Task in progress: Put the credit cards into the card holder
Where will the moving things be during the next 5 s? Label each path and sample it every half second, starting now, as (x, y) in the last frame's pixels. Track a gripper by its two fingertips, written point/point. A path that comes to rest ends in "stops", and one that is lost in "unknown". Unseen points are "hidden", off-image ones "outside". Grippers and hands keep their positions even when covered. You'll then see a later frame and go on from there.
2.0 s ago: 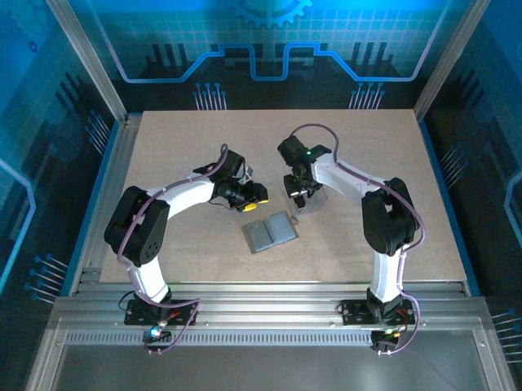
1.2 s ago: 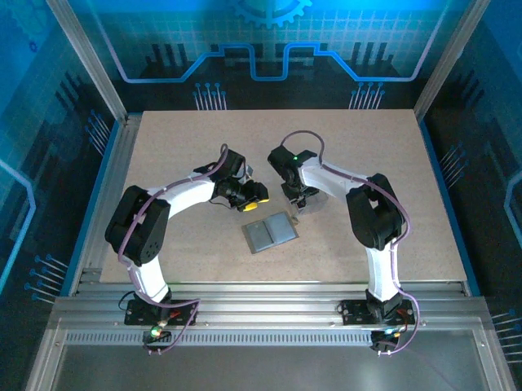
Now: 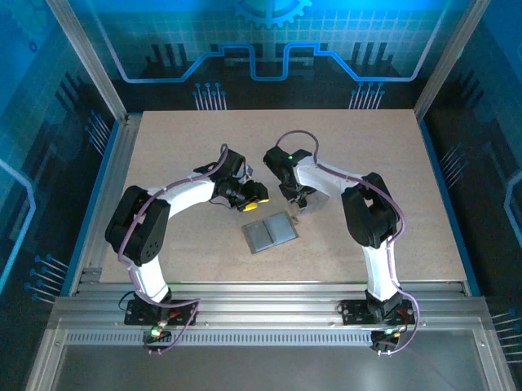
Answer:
black credit card: (299, 198) (301, 197) (303, 197) (305, 196) (306, 196) (307, 197) (309, 197) (296, 202) (283, 206) (274, 211) (278, 213)
robot's left gripper: (256, 205)/(267, 200) (256, 205)/(267, 200) (256, 205)/(267, 200) (256, 205)/(266, 200) (256, 205)/(266, 200) (256, 205)/(266, 200) (252, 205)/(263, 199) (242, 222)/(257, 216) (244, 237)/(258, 233) (244, 235)/(256, 233) (250, 220)/(263, 218)
robot's right gripper: (298, 196)/(308, 191) (300, 195)/(308, 191) (303, 194)/(310, 189) (304, 194)/(311, 190) (306, 192)/(312, 188) (307, 191)/(310, 189) (303, 191)/(304, 191) (299, 185)/(299, 185) (281, 205)/(281, 205) (278, 208)/(279, 208) (285, 207)/(286, 207)

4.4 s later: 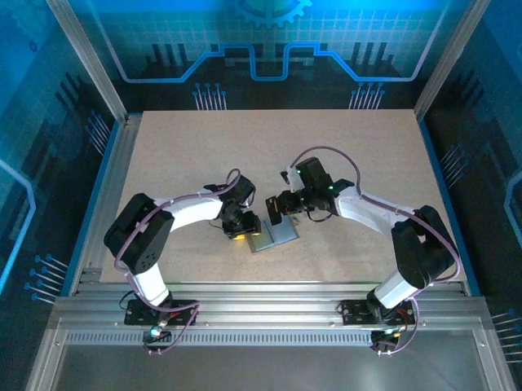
black credit card: (273, 210) (277, 213) (281, 215) (283, 217) (282, 216) (280, 214) (279, 216) (279, 218) stops
robot's left gripper: (244, 235)/(256, 233) (247, 229)/(259, 227) (248, 215)/(261, 212) (248, 223)/(262, 222) (248, 223)/(260, 222) stops
robot's right gripper: (277, 206)/(277, 206) (284, 207)/(284, 207) (287, 208)/(287, 208) (288, 212)/(289, 212) (288, 210)/(288, 210) (285, 211)/(285, 211) (285, 212)/(285, 212) (284, 214)/(284, 215) stops

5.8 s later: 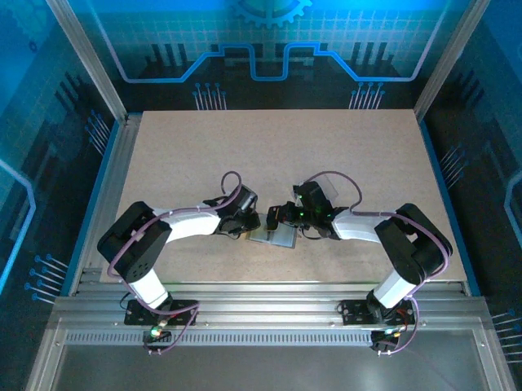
open grey card holder: (272, 231) (272, 231) (272, 231) (271, 232) (271, 232) (272, 233) (275, 236) (275, 238) (270, 238) (266, 239) (264, 239)
black credit card: (273, 218) (271, 224) (268, 227) (266, 229) (263, 230) (261, 231) (263, 234) (264, 237) (261, 237) (258, 238) (257, 238)
robot's left gripper: (248, 227)/(255, 225) (248, 227)/(256, 225) (247, 228)/(258, 224) (248, 228)/(259, 224) (248, 228)/(259, 225) (247, 229)/(258, 225) (247, 233)/(259, 229) (245, 238)/(256, 233) (244, 238)/(255, 234) (239, 240)/(250, 235) (235, 243)/(246, 237)
robot's right gripper: (278, 215)/(278, 215) (276, 221)/(277, 222) (275, 223)/(275, 223) (272, 225)/(273, 225) (269, 227)/(270, 227) (267, 227)/(268, 227) (266, 230)/(273, 231) (264, 232)/(274, 234) (259, 225)/(269, 225) (254, 227)/(264, 228) (253, 232)/(264, 233)

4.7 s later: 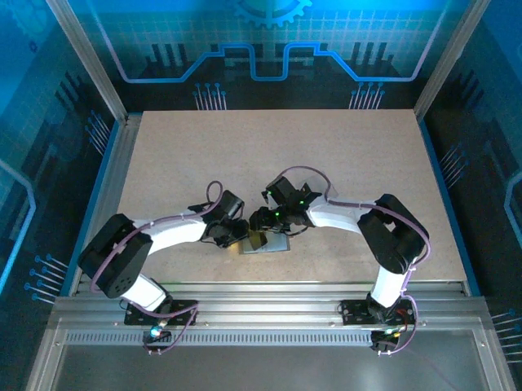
robot's left gripper: (237, 241)/(248, 236) (235, 239)/(244, 233) (239, 238)/(241, 237) (241, 239)/(242, 239) (240, 240)/(242, 238) (238, 242)/(242, 239) (239, 237)/(240, 236) (235, 234)/(238, 232) (236, 238)/(237, 237) stops
robot's right gripper: (252, 228)/(262, 229) (253, 232)/(265, 233) (254, 233)/(265, 234) (253, 236)/(261, 237) (249, 237)/(261, 236) (248, 241)/(260, 239) (247, 239)/(260, 237) (246, 239)/(259, 237) (247, 239)/(258, 237) (245, 241)/(257, 240) (260, 235)/(271, 232)

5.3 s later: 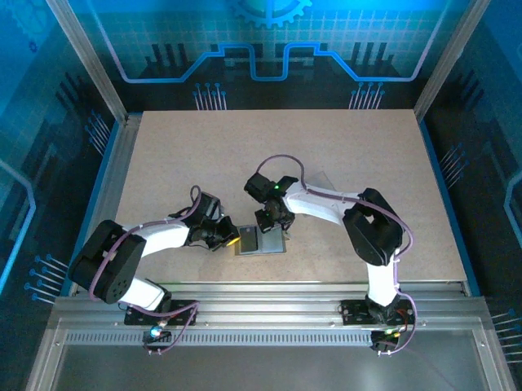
robot's left gripper: (237, 238)/(238, 237) (238, 238)/(239, 237) (238, 238)/(239, 237) (238, 238)/(239, 237) (240, 239)/(240, 238) (244, 240)/(244, 240) (237, 241)/(241, 238) (220, 237)/(229, 231) (227, 228)/(237, 222) (230, 225)/(239, 219) (230, 225)/(240, 219)
robot's right gripper: (267, 227)/(277, 223) (269, 230)/(277, 227) (269, 231)/(274, 229) (269, 231)/(270, 230) (264, 227)/(264, 226) (251, 232)/(255, 230) (235, 223)/(244, 222) (245, 206)/(258, 204) (307, 190)/(323, 186) (312, 195)/(325, 190) (312, 196)/(325, 191)

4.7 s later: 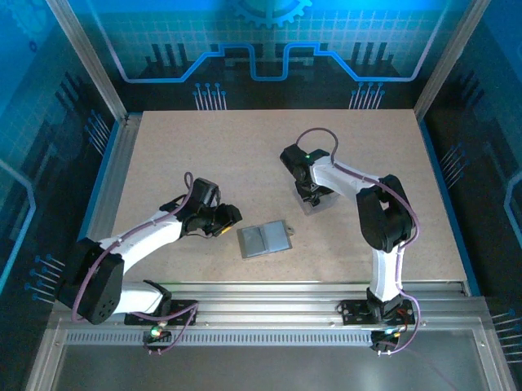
clear plastic card stand: (316, 195) (316, 195) (318, 194) (317, 193) (309, 191) (303, 191) (301, 191) (299, 191) (296, 192) (294, 193) (291, 194)
second black credit card: (312, 195) (313, 195) (317, 194) (316, 193) (303, 190) (295, 188) (292, 188) (290, 188) (289, 187) (288, 187) (283, 191)
robot's left gripper: (230, 226)/(239, 219) (230, 225)/(240, 219) (231, 225)/(240, 219) (231, 226)/(240, 219) (240, 213)/(249, 207) (253, 200)/(262, 194) (258, 196)/(267, 191) stops
robot's right gripper: (313, 195)/(326, 190) (313, 195)/(325, 191) (318, 193)/(326, 189) (317, 194)/(322, 192) (298, 190)/(300, 189) (291, 191)/(295, 190) (288, 193)/(294, 193) (284, 192)/(290, 192) stops

